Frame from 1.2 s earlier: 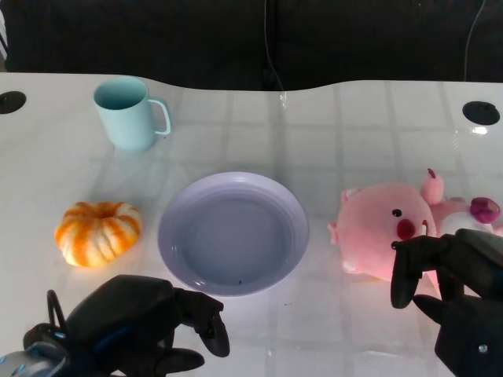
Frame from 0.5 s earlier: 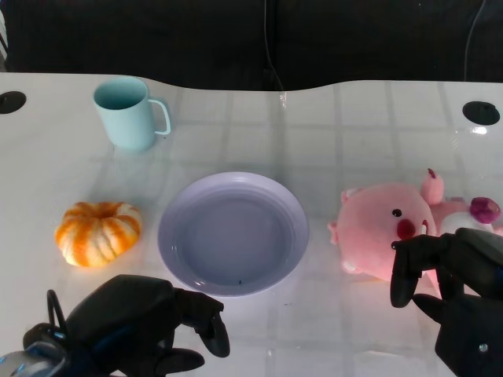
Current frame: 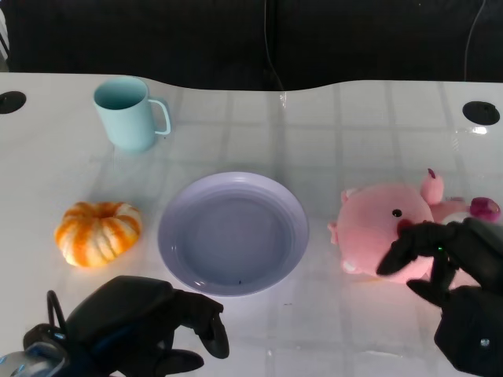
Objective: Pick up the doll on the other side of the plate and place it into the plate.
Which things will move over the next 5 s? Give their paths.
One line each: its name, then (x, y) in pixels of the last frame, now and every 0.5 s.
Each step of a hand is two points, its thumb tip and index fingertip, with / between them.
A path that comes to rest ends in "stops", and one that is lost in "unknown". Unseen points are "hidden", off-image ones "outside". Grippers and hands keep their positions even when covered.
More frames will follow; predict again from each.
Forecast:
pink plush doll: (412, 233) (412, 233) (412, 233) (413, 221) (406, 212) (399, 203) (371, 191) (305, 180) (236, 189) (229, 220) (243, 222)
left robot hand: (201, 362)/(223, 356) (200, 361)/(222, 356) (201, 361)/(222, 355) (209, 362)/(231, 356) (215, 363)/(237, 358) (210, 364)/(231, 358) (203, 364)/(225, 358) (205, 366)/(227, 360) (212, 370)/(233, 365) (214, 370)/(235, 366) (217, 369)/(238, 364)
right robot hand: (409, 284)/(379, 273) (423, 259)/(406, 189) (451, 265)/(439, 193) (439, 246)/(439, 194) (424, 231)/(429, 190) (417, 229)/(424, 187) (391, 225)/(401, 177) (328, 213)/(334, 162) (268, 198)/(261, 152) (262, 190)/(249, 151) (304, 193)/(286, 152)

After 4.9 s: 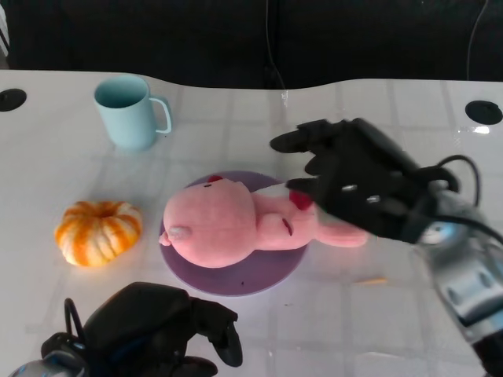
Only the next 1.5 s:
right robot hand: (288, 185)/(272, 145) (366, 237)/(340, 200) (417, 290)/(389, 278) (429, 308)/(405, 320)

